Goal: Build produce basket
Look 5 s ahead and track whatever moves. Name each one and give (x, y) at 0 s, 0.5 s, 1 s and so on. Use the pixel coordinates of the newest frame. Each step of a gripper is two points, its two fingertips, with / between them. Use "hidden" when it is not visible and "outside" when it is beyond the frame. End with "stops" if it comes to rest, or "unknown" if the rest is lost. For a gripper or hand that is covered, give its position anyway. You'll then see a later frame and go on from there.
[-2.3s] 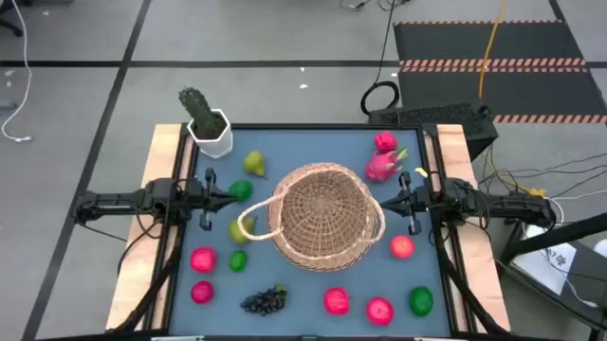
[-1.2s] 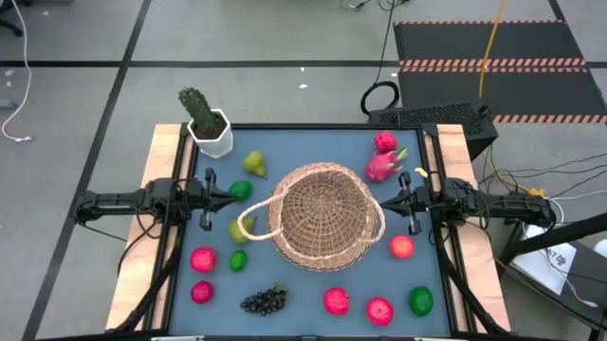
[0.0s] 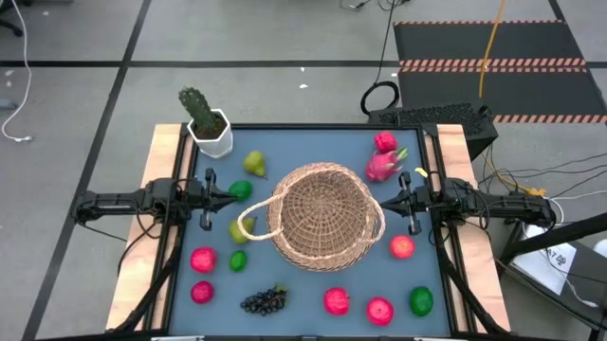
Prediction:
robot's left gripper: (238, 198)/(237, 200) (238, 198)/(237, 200) (238, 198)/(237, 200) (238, 198)/(237, 200) (238, 198)/(237, 200) (238, 198)/(237, 200) (238, 197)/(238, 199) (235, 200)/(235, 202) (217, 185)/(216, 187) (227, 177)/(227, 179) (248, 192)/(248, 195)
robot's right gripper: (378, 208)/(378, 208) (378, 208)/(378, 208) (378, 208)/(378, 208) (378, 208)/(378, 208) (384, 203)/(384, 203) (394, 187)/(394, 187) (399, 176)/(399, 176) (399, 169)/(399, 169) (399, 170)/(399, 170) (399, 172)/(399, 172) (406, 184)/(406, 184)

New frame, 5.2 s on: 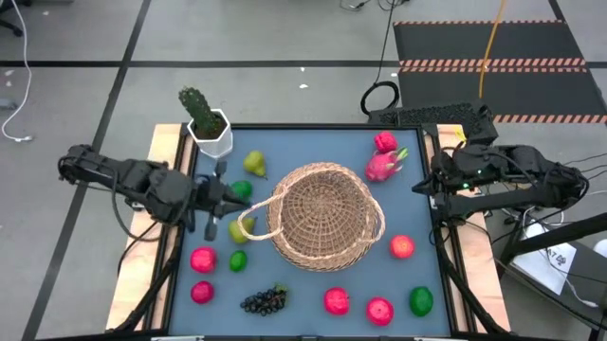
orange-red apple: (401, 246) (401, 246) (401, 246) (401, 246) (401, 246) (401, 246) (401, 246) (401, 246) (401, 247) (396, 254) (384, 265)
robot's left gripper: (254, 207)/(253, 210) (257, 218)/(257, 220) (258, 223)/(258, 225) stops
robot's right gripper: (412, 191)/(412, 191) (413, 219)/(413, 219) (410, 254)/(410, 254) (406, 267)/(407, 258) (401, 262)/(400, 241) (403, 258)/(403, 233) (404, 257)/(405, 232) (405, 256)/(405, 231) (405, 253)/(405, 234) (401, 263)/(401, 242) (386, 278)/(386, 257)

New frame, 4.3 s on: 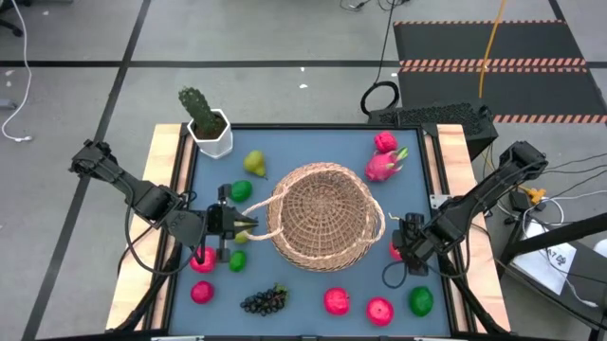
orange-red apple: (400, 249) (389, 261) (375, 275) (368, 281) (361, 274) (353, 265) (339, 232) (326, 214) (318, 217) (319, 215) (320, 211)
robot's left gripper: (259, 223)/(259, 225) (259, 223)/(259, 225) (259, 223)/(259, 225) (259, 223)/(259, 225) (259, 223)/(259, 225) (263, 224)/(262, 226) (264, 224)/(264, 226) (275, 226)/(274, 229) (287, 217)/(287, 230) (291, 198)/(300, 228) (291, 182)/(303, 211)
robot's right gripper: (405, 259)/(405, 238) (394, 271)/(393, 250) (377, 286)/(377, 267) (372, 293)/(369, 275) (367, 281)/(363, 260) (359, 285)/(354, 256) (341, 244)/(339, 214) (323, 225)/(325, 197) (319, 229)/(322, 202) (321, 230)/(324, 204) (321, 220)/(325, 195)

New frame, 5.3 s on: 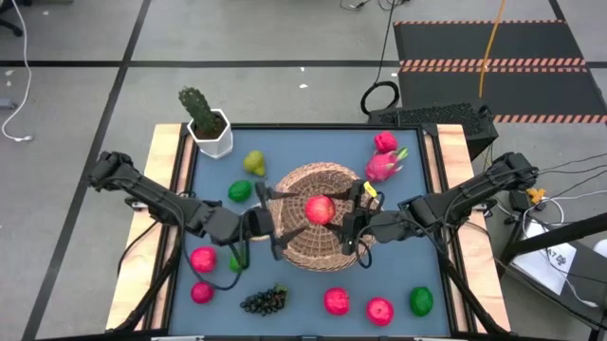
orange-red apple: (320, 209) (319, 211) (319, 212) (319, 213) (319, 212) (319, 212) (319, 212) (319, 199) (324, 203) (329, 206) (333, 210)
robot's left gripper: (302, 196)/(310, 227) (313, 195)/(319, 227) (318, 198)/(322, 229) (318, 197)/(322, 229) (318, 199)/(321, 226) (318, 200)/(321, 225) (318, 200)/(321, 226) (318, 185)/(322, 212) (321, 170)/(323, 198) (336, 187)/(336, 211) (337, 200)/(335, 222)
robot's right gripper: (321, 220)/(325, 196) (321, 221)/(324, 196) (320, 225)/(323, 199) (320, 225)/(322, 199) (320, 224)/(323, 199) (320, 228)/(323, 198) (338, 229)/(341, 197) (369, 229)/(371, 196) (379, 218)/(384, 185) stops

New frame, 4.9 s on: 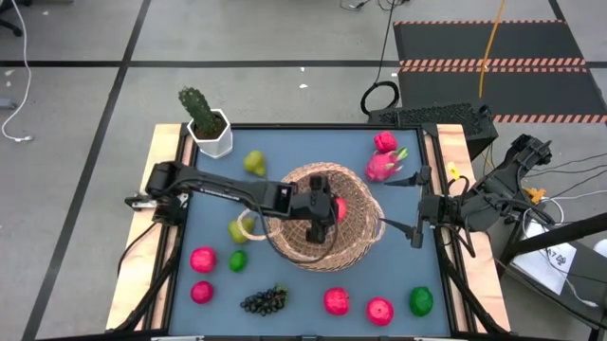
orange-red apple: (333, 209) (332, 213) (330, 216) (326, 217) (323, 218) (322, 218) stops
robot's left gripper: (337, 198)/(335, 221) (336, 201)/(333, 223) (333, 204)/(331, 226) (329, 203)/(327, 226) (326, 204)/(325, 226) (332, 203)/(331, 224) (312, 200)/(313, 218) (293, 209)/(294, 222) (276, 205)/(278, 218) (274, 211)/(276, 224) (274, 213)/(275, 227)
robot's right gripper: (380, 218)/(384, 185) (380, 218)/(384, 185) (380, 218)/(384, 185) (380, 218)/(384, 185) (380, 218)/(384, 185) (377, 220)/(382, 187) (377, 220)/(382, 187) (371, 237)/(372, 202) (361, 257)/(361, 221) (369, 291)/(365, 253) (366, 315)/(363, 279)

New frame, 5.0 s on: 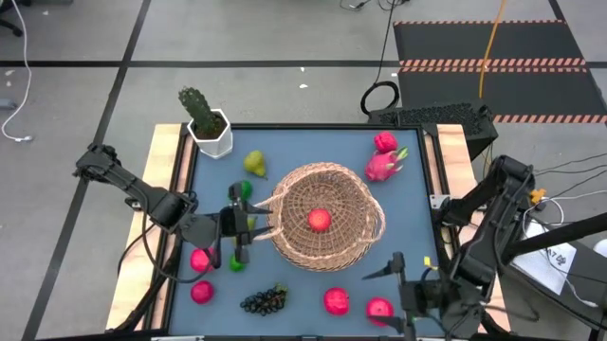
pinkish-red apple: (203, 260) (203, 260) (203, 260) (203, 260) (203, 260) (203, 260) (203, 260) (203, 260) (204, 260) (210, 262) (221, 270)
robot's left gripper: (274, 213)/(275, 227) (275, 215)/(276, 228) (263, 238)/(263, 251) (226, 261)/(225, 273) (206, 260)/(207, 272) (201, 243)/(202, 270) (200, 245)/(200, 271) (203, 246)/(203, 272) (204, 247)/(203, 270) (207, 250)/(206, 273) (225, 257)/(224, 283)
robot's right gripper: (366, 315)/(363, 279) (360, 321)/(358, 290) (354, 313)/(353, 291) (356, 313)/(353, 293) (358, 315)/(355, 296) (359, 316)/(356, 297) (359, 317)/(356, 297) stops

